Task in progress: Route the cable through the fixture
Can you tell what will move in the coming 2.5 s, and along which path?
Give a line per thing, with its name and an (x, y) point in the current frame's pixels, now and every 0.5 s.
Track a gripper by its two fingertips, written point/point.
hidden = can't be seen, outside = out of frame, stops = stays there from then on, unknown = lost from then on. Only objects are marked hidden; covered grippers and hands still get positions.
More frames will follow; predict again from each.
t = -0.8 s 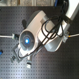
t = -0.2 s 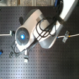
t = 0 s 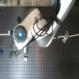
white cable: (39, 34) (39, 33) (39, 33) stops
robot's right gripper: (30, 37)/(30, 36) (27, 35)/(27, 34) (25, 34)/(25, 33) (23, 35)/(23, 34) (20, 35)/(20, 34) (20, 36)/(20, 35)

